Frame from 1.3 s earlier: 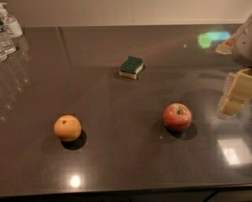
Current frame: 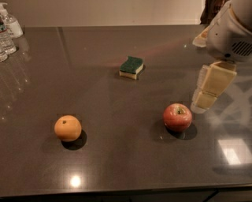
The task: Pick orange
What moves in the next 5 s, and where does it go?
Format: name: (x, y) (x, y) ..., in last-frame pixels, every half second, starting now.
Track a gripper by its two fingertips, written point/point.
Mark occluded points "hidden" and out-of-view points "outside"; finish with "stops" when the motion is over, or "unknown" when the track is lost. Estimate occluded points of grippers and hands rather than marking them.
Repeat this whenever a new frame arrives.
robot gripper: (197, 110)/(195, 43) (166, 109)/(161, 41) (138, 111)/(130, 47) (123, 113)/(108, 54) (115, 114)/(91, 61) (107, 119)/(75, 69) (100, 123)/(64, 75) (93, 131)/(58, 83) (89, 141)/(54, 92) (87, 147)/(52, 98) (85, 149)/(52, 100)

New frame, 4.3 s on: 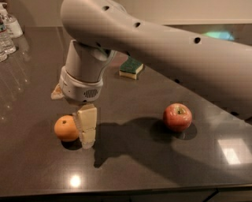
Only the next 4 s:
orange: (68, 128) (68, 128) (68, 128) (68, 128) (67, 127) (74, 119) (81, 104) (86, 89) (88, 74)
robot gripper: (87, 146)/(53, 97) (86, 148)/(52, 99) (82, 149)/(51, 104) (75, 147)/(51, 111) (69, 140)/(55, 120) (75, 132)/(62, 111) (83, 116)/(69, 96) (88, 101)/(74, 81) (91, 86)/(75, 65)

